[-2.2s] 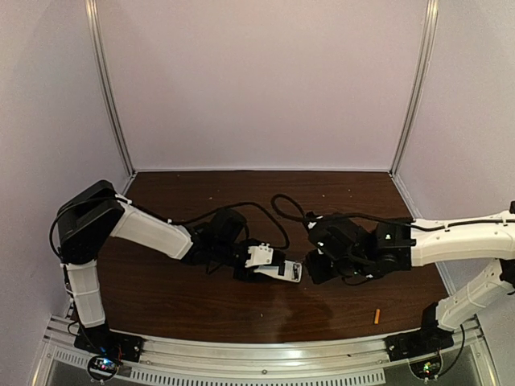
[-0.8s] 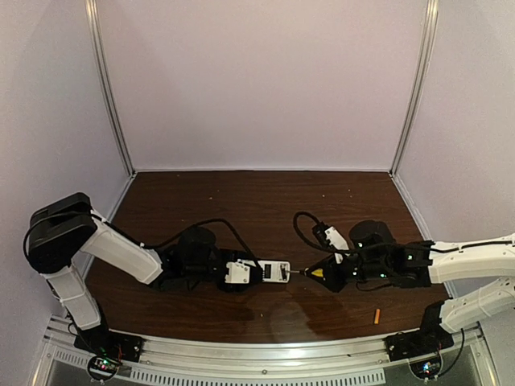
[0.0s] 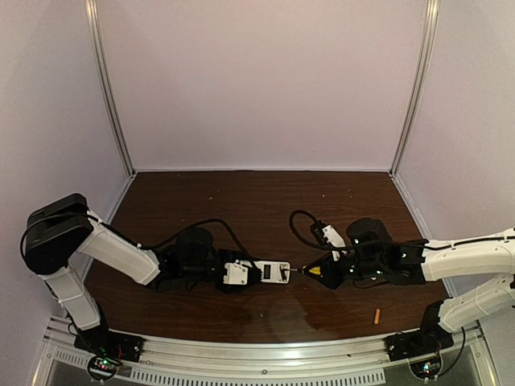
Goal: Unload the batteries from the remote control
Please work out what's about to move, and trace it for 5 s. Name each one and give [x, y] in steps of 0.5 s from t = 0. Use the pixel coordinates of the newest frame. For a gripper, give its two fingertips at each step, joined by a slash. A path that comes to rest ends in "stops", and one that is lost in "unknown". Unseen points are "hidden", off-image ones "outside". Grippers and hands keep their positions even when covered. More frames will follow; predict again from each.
white remote control: [267, 271] [266, 272] [265, 274] [262, 278] [263, 281] [264, 279] [266, 274] [266, 264] [264, 258] [257, 240] [240, 244]
yellow-handled screwdriver: [307, 270] [307, 269] [305, 272] [303, 275] [303, 277] [303, 276] [303, 274] [310, 263] [323, 243] [333, 246] [333, 254]
black battery: [283, 273] [282, 273] [281, 278] [278, 282] [279, 285] [280, 283] [281, 282] [287, 306] [298, 333] [300, 340] [300, 340]
left gripper: [257, 282]/[258, 260] [256, 283]/[258, 261] [253, 286]/[256, 263] [251, 289]/[254, 267] [251, 291]/[254, 269] [253, 289]/[256, 267] [256, 285]/[259, 263] [257, 275]/[258, 254] [257, 269]/[256, 248] [255, 251]/[246, 235] [242, 253]/[228, 243]
right gripper: [303, 273]/[304, 267] [303, 272]/[304, 266] [301, 274]/[302, 269] [299, 278]/[300, 272] [299, 280]/[299, 274] [298, 279]/[299, 272] [298, 277]/[299, 271] [306, 265]/[308, 260] [317, 244]/[321, 239] [328, 247]/[333, 241] [329, 254]/[335, 250]

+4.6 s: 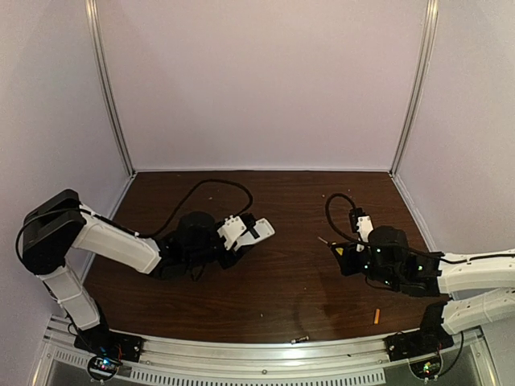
white remote control: [254, 235] [235, 245] [222, 250] [215, 257] [213, 260] [211, 262] stops
yellow-handled screwdriver: [336, 249] [333, 255] [331, 257] [329, 262] [328, 263] [326, 265] stops
left gripper: [254, 245]/[242, 231] [238, 255]/[223, 245] [227, 259]/[210, 251] [220, 267]/[203, 259] [215, 274]/[198, 266] [210, 281]/[192, 272] [203, 285]/[190, 273] [196, 283]/[192, 266] [191, 269]/[189, 249] [182, 230]/[182, 207] [175, 189]/[175, 165]
right gripper: [331, 249]/[336, 244] [329, 256]/[335, 252] [329, 260]/[335, 257] [327, 265]/[334, 261] [325, 266]/[332, 263] [323, 268]/[331, 265] [322, 264]/[330, 262] [323, 249]/[332, 254] [331, 221]/[341, 244] [344, 192]/[354, 217] [351, 162]/[359, 185]

